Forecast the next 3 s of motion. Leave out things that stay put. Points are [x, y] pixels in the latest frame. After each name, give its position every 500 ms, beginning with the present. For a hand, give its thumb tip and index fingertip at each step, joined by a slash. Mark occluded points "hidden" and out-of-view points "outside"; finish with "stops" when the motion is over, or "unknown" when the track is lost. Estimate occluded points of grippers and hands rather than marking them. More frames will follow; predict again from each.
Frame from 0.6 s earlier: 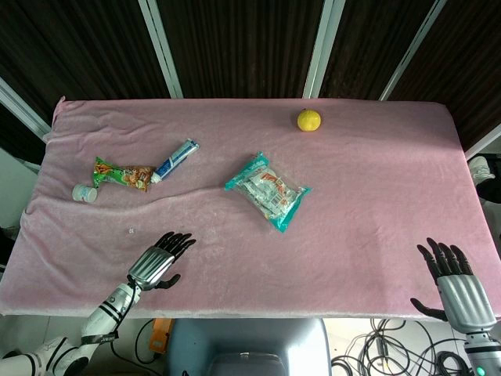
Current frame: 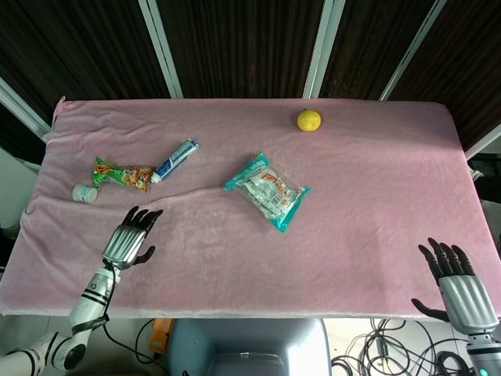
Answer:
small clear cube: [132, 230] [132, 230] [132, 230] [131, 231] [132, 231] [149, 230] [169, 234]
left robot hand: [153, 247]/[163, 211] [131, 237]/[135, 224] [128, 236]/[131, 225] [132, 236]/[133, 228] [133, 234]/[133, 228] [149, 234]/[151, 227] [168, 239]/[171, 230]

